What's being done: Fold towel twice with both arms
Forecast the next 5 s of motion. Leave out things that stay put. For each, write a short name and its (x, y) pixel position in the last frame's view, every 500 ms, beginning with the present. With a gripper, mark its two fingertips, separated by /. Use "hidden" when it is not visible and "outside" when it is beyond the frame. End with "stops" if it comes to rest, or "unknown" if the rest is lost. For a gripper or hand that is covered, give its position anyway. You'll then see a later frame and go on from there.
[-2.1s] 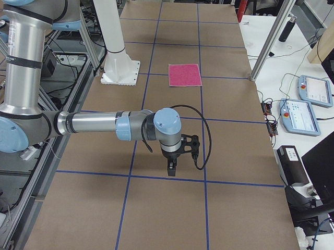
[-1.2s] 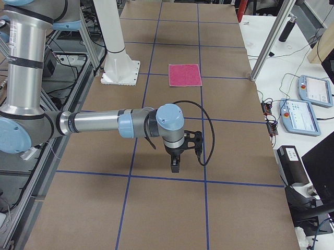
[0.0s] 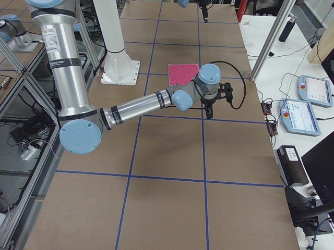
robot's left gripper: (204, 18)/(205, 21) (193, 34)/(197, 35) (180, 46)/(185, 47) (171, 55)/(176, 56) (169, 60)/(173, 61) (168, 62)/(171, 64) (167, 63)/(170, 65) stops
robot's right gripper: (207, 101)/(209, 116) (200, 86)/(198, 100) (189, 79)/(187, 93) (185, 75)/(183, 87) (183, 73)/(181, 86) stops

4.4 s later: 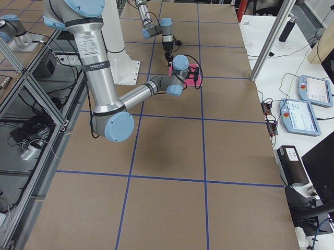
robot's right gripper: (183, 73)/(181, 85) (183, 73)/(181, 85) (182, 71)/(180, 83) (179, 73)/(177, 85) (175, 75)/(173, 85) (174, 75)/(172, 85) (174, 76)/(172, 85) (173, 77)/(171, 85) stops

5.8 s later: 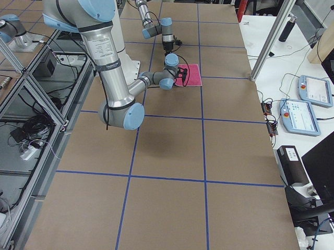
pink and grey towel: (185, 75) (187, 74) (190, 73) (192, 73) (194, 73) stops
robot's left gripper: (169, 65)/(169, 65) (172, 62)/(172, 62) (179, 59)/(179, 59) (186, 60)/(186, 60) (191, 60)/(191, 60) (192, 60)/(192, 60) (192, 61)/(192, 61) (192, 61)/(192, 61) (192, 61)/(192, 61) (191, 60)/(194, 61) (191, 57)/(197, 58)
robot's right gripper: (172, 81)/(172, 81) (174, 78)/(174, 78) (180, 75)/(180, 75) (189, 72)/(189, 72) (194, 73)/(194, 73) (195, 76)/(195, 76) (196, 76)/(196, 77) (197, 77)/(197, 77) (198, 76)/(198, 76) (200, 72)/(198, 78) (202, 68)/(199, 79)

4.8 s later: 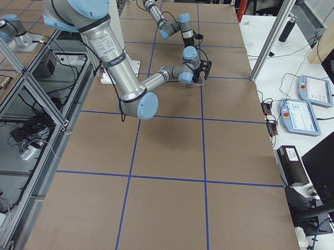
pink and grey towel: (195, 74) (195, 74) (195, 74) (195, 74) (195, 74) (195, 75) (192, 75) (186, 74) (180, 72) (175, 70) (172, 68)
robot's left gripper: (190, 58)/(195, 60) (195, 52)/(201, 53) (199, 45)/(205, 47) stops
robot's right gripper: (202, 69)/(198, 79) (201, 69)/(197, 80) (194, 73)/(189, 83) (191, 75)/(187, 85) (191, 78)/(188, 85) (190, 80)/(189, 84) (186, 78)/(186, 79) (176, 71)/(176, 71) (164, 63)/(164, 63) (162, 58)/(162, 59) (164, 51)/(162, 58)

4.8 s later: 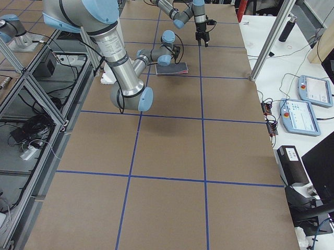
robot's left gripper: (199, 44)/(205, 46) (199, 45)/(205, 46) (198, 43)/(204, 44) (182, 45)/(189, 45) (163, 54)/(168, 55) (155, 58)/(160, 60) (153, 61)/(157, 63) (154, 63)/(157, 64) (155, 64)/(156, 65) (155, 64)/(155, 64) (163, 63)/(163, 63)
robot's right gripper: (163, 55)/(162, 58) (171, 49)/(167, 59) (183, 61)/(179, 73) (193, 71)/(190, 83) (196, 73)/(193, 85) stops

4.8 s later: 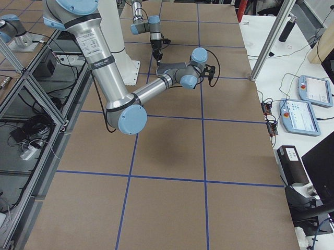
pink and grey towel: (172, 68) (176, 67) (179, 67) (181, 66) (183, 65) (184, 65) (185, 65) stops
robot's left gripper: (158, 64)/(158, 64) (172, 62)/(172, 62) (181, 60)/(181, 60) (182, 59)/(182, 59) (185, 57)/(186, 57) (187, 59)/(188, 59) (189, 60)/(189, 60) (193, 61)/(193, 61) (190, 60)/(198, 59) (194, 60)/(203, 59) (201, 56)/(210, 54)
robot's right gripper: (196, 73)/(193, 85) (196, 74)/(193, 86) (197, 75)/(194, 87) (198, 76)/(195, 88) (198, 76)/(195, 88) (198, 77)/(195, 88) (199, 78)/(195, 89) (199, 79)/(196, 91) stops

